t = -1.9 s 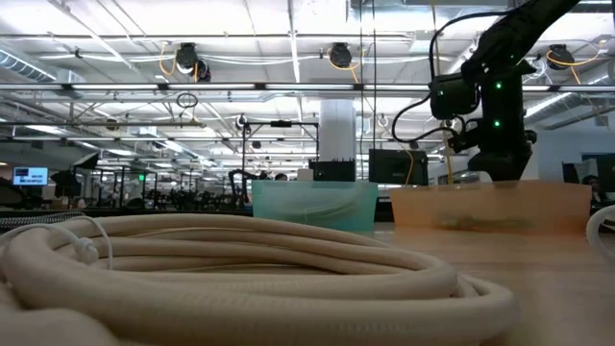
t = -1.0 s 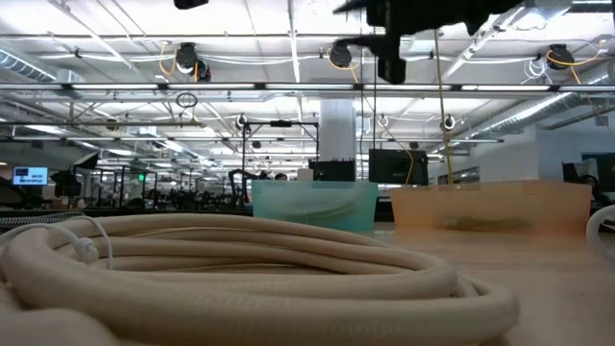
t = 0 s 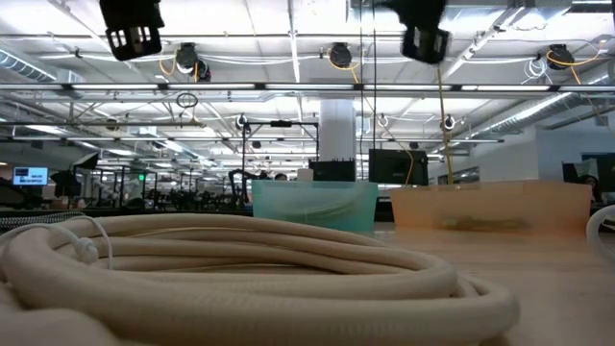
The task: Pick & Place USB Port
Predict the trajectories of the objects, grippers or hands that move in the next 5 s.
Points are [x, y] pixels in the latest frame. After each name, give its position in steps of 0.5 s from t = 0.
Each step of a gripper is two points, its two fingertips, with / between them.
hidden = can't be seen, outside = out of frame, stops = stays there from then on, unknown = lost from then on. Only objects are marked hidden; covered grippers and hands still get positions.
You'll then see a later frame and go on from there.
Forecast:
beige coiled cable: [252, 284] [252, 284] [252, 284] [252, 284] [252, 284] [255, 285] [224, 289] [301, 79] [304, 71] [283, 126] [299, 157]
robot's left gripper: [162, 27]/[158, 5] [182, 37]/[182, 11] [228, 29]/[241, 5] [93, 91]/[126, 63] [77, 166]/[131, 149] [3, 293]/[107, 271] [82, 291]/[97, 288] [227, 99]/[238, 91] [264, 100]/[269, 97] [257, 136]/[260, 133] [278, 166]/[281, 164]
robot's right gripper: outside [451, 45]/[450, 80] [491, 16]/[479, 60] outside/[570, 51] outside/[579, 46] outside/[578, 46] outside/[571, 48] outside/[555, 43] outside [360, 1]/[364, 28] [349, 26]/[355, 47]

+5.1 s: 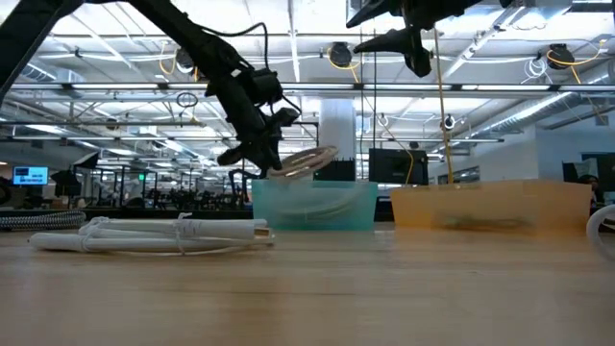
beige coiled cable: [303, 163] [298, 173] [294, 186] stops
robot's left gripper: [278, 173]/[282, 171] [266, 187]/[269, 186] [261, 189]/[275, 182] [279, 146]/[285, 141] [291, 147]/[291, 147] [290, 180]/[290, 180] [290, 187]/[290, 187] [296, 170]/[296, 170] [333, 130]/[333, 130] [340, 158]/[340, 158] [336, 182]/[336, 182]
robot's right gripper: [348, 27]/[354, 47] [346, 22]/[352, 43] [346, 22]/[352, 43] [346, 19]/[352, 41] [346, 19]/[352, 41] [345, 17]/[351, 38] [345, 15]/[351, 37] [345, 14]/[351, 36] [343, 11]/[349, 33] [344, 11]/[349, 33] [345, 5]/[350, 29]

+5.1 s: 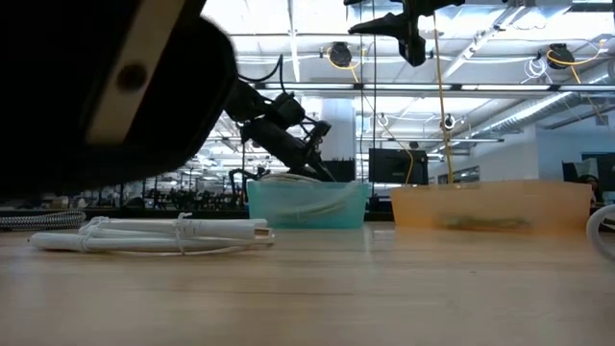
robot's left gripper: [337, 180]/[337, 180] [341, 144]/[341, 144] [326, 123]/[326, 123] [291, 179]/[291, 179] [286, 194]/[286, 194] [299, 156]/[299, 156] [299, 27]/[299, 27] [270, 3]/[271, 2] [106, 87]/[106, 87] [2, 168]/[2, 168] outside/[22, 198]
robot's right gripper: [345, 5]/[350, 28] [345, 6]/[350, 29] [345, 5]/[349, 29] [344, 4]/[349, 27] [344, 3]/[349, 27] [344, 3]/[349, 27] outside/[351, 6] outside outside outside outside

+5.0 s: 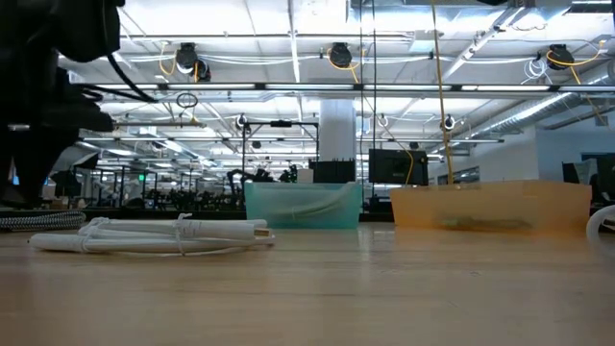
black-and-white braided cable: [35, 221] [36, 222] [60, 190] hidden hidden hidden hidden hidden hidden [412, 74] [443, 123]
robot's left gripper: outside/[22, 198] outside [36, 217]/[38, 217] outside outside outside outside outside outside outside outside
robot's right gripper: outside outside outside outside outside outside outside outside outside outside [441, 123]/[441, 123]

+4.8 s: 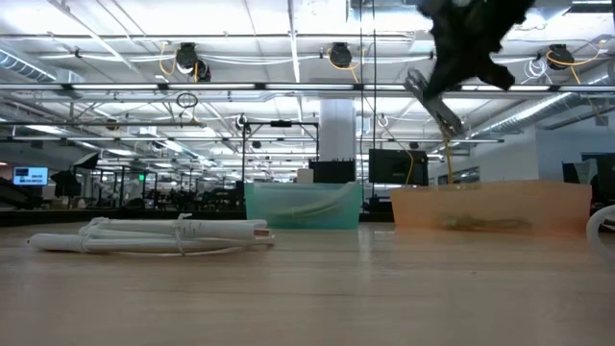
black-and-white braided cable: [433, 103] [457, 154] [476, 195] [481, 204] [486, 212] [488, 214] stops
robot's left gripper: outside outside outside outside outside outside outside outside outside outside [165, 69]/[170, 59]
robot's right gripper: [424, 93]/[424, 93] [449, 147]/[449, 147] [472, 183]/[472, 183] [495, 201]/[495, 201] [496, 205]/[496, 205] [510, 206]/[510, 206] [511, 210]/[512, 210] [503, 205]/[511, 199] [393, 101]/[403, 114] [372, 12]/[377, 38] outside/[387, 27]

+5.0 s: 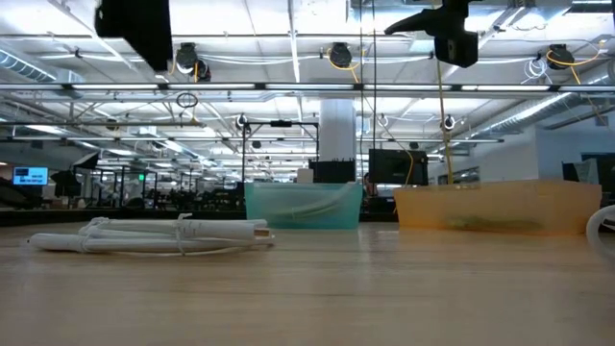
white coiled cable: [153, 235] [153, 235] [153, 235] [122, 231] [198, 147] [272, 101] [299, 141] [308, 167] [303, 175] [298, 183] [292, 190]
robot's left gripper: [165, 69]/[170, 59] [168, 175]/[176, 176] [160, 231]/[165, 238] [148, 233]/[148, 235] [209, 137]/[212, 135] [261, 114]/[263, 112] [290, 151]/[292, 150] [281, 169]/[284, 168] [275, 174]/[277, 174] [272, 184]/[274, 185] [268, 190]/[273, 191]
robot's right gripper: outside/[387, 27] outside/[389, 23] outside/[390, 13] outside/[390, 13] outside/[387, 20] [371, 1]/[379, 32] [368, 4]/[375, 31] outside/[382, 14] outside/[381, 19] stops

